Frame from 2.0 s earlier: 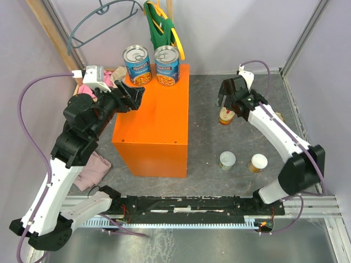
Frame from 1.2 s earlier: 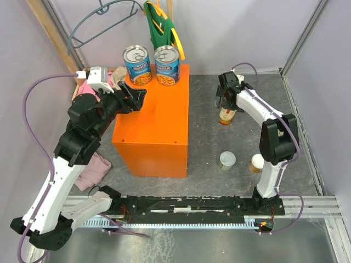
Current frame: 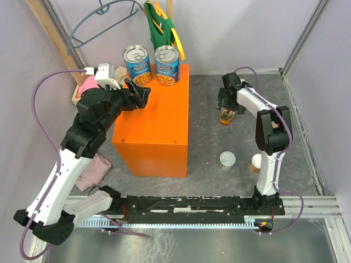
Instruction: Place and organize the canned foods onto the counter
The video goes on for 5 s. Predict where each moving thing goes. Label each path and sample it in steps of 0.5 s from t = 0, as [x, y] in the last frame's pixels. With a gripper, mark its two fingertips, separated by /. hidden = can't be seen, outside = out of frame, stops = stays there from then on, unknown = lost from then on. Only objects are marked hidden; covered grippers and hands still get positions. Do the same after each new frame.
oval gold tin with red and yellow label: [228, 111] [228, 111] [228, 111] [226, 112] [227, 108] [228, 104] [225, 98] [214, 89] [201, 92] [186, 102] [177, 104]
robot's left gripper: [131, 90]/[148, 89] [131, 90]/[148, 88] [128, 89]/[145, 88] [121, 89]/[138, 87] [117, 86]/[135, 84] [120, 86]/[138, 85] [132, 88]/[149, 91] [134, 89]/[149, 94] stops
robot's right gripper: [222, 110]/[239, 113] [220, 111]/[237, 114] [221, 111]/[235, 114] [220, 111]/[234, 114] [221, 106]/[235, 109] [223, 100]/[238, 104] [217, 98]/[233, 102] [206, 83]/[222, 86] [189, 95]/[206, 95] [175, 106]/[192, 104] [163, 105]/[181, 102]

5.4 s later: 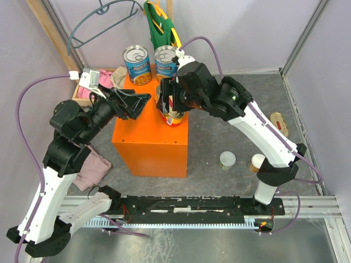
oval gold tin with red and yellow label: [169, 105] [168, 106] [167, 108] [168, 108] [168, 108] [168, 108] [168, 108] [165, 108] [159, 106] [157, 106] [154, 106]
robot's left gripper: [134, 91]/[149, 95] [134, 92]/[149, 95] [134, 92]/[149, 95] [133, 92]/[148, 95] [131, 91]/[147, 93] [135, 91]/[151, 93] [136, 93]/[151, 95] [135, 98]/[147, 99] [135, 100]/[147, 101] [136, 100]/[148, 102] [138, 100]/[150, 101]
robot's right gripper: [158, 106]/[177, 103] [157, 107]/[176, 103] [155, 110]/[175, 105] [154, 113]/[176, 105] [155, 109]/[177, 101] [165, 100]/[187, 92] [195, 98]/[195, 98] [186, 110]/[186, 110] [174, 115]/[174, 115] [171, 108]/[171, 108] [167, 107]/[167, 107]

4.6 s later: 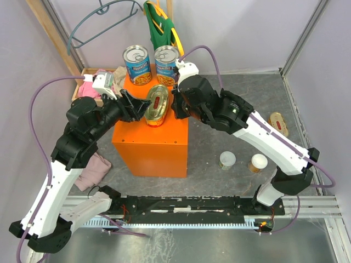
oval gold tin with red and yellow label: [157, 106] [152, 106] [147, 106] [143, 104] [139, 102] [138, 101] [137, 100] [137, 99] stops
robot's left gripper: [137, 100]/[149, 101] [138, 100]/[150, 101] [136, 100]/[148, 101] [133, 98]/[144, 98] [130, 97]/[142, 96] [128, 96]/[140, 95] [128, 95]/[140, 94] [129, 93]/[140, 92] stops
robot's right gripper: [172, 106]/[172, 106] [165, 107]/[165, 107] [159, 108]/[159, 108] [154, 105]/[154, 105] [151, 104]/[151, 104] [149, 101]/[149, 101] [149, 100]/[149, 100] [149, 99]/[149, 99] [148, 97]/[148, 97] stops

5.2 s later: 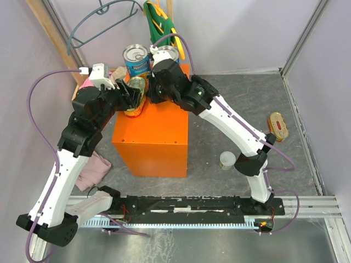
robot's left gripper: [127, 92]/[139, 90] [127, 90]/[139, 89] [126, 90]/[143, 89] [126, 90]/[143, 89] [124, 90]/[142, 88] [120, 89]/[138, 86] [110, 85]/[129, 82] [106, 97]/[123, 94] [113, 108]/[128, 105] stops
robot's right gripper: [147, 94]/[147, 94] [147, 93]/[147, 93] [146, 93]/[146, 93] [146, 93]/[147, 92] [147, 93]/[148, 93] [150, 93]/[153, 93] [168, 96]/[180, 93] [215, 94]/[239, 94] [254, 107]/[274, 115] [266, 120]/[284, 126] [271, 122]/[290, 125]

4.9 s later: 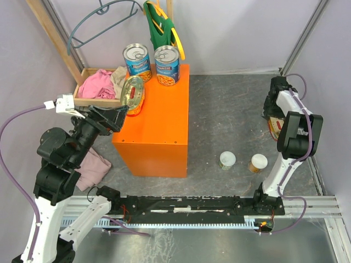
oval gold tin with red and yellow label: [278, 127] [284, 129] [286, 129] [283, 129] [270, 127] [241, 118] [233, 116] [233, 116] [233, 115] [233, 113] [233, 110]
robot's left gripper: [113, 108]/[127, 106] [111, 110]/[125, 106] [108, 110]/[122, 105] [109, 108]/[123, 103] [107, 107]/[122, 102] [106, 106]/[121, 102] [108, 105]/[124, 100] [108, 105]/[124, 101] [107, 105]/[123, 101] [106, 104]/[123, 100] [103, 104]/[120, 100]
robot's right gripper: [271, 121]/[289, 125] [279, 126]/[297, 129] [279, 126]/[297, 129] [276, 125]/[291, 127] [264, 124]/[278, 125] [231, 112]/[244, 113] [226, 114]/[242, 116] [226, 119]/[243, 120] [227, 120]/[241, 120] [226, 119]/[240, 120] [226, 112]/[241, 113]

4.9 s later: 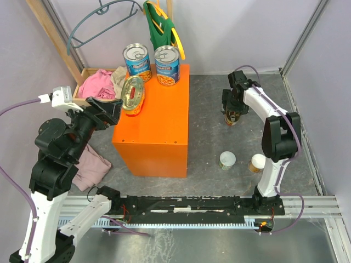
oval gold tin with red and yellow label: [233, 111] [234, 100] [227, 83] [209, 82] [187, 93] [175, 97] [171, 94] [167, 94] [166, 93] stops
robot's right gripper: [226, 113]/[240, 114] [228, 102]/[243, 104] [219, 77]/[237, 78] [196, 88]/[214, 88] [178, 98]/[195, 96] [164, 101]/[182, 99] [160, 97]/[178, 97] [157, 96]/[174, 96] [156, 96]/[174, 95] stops

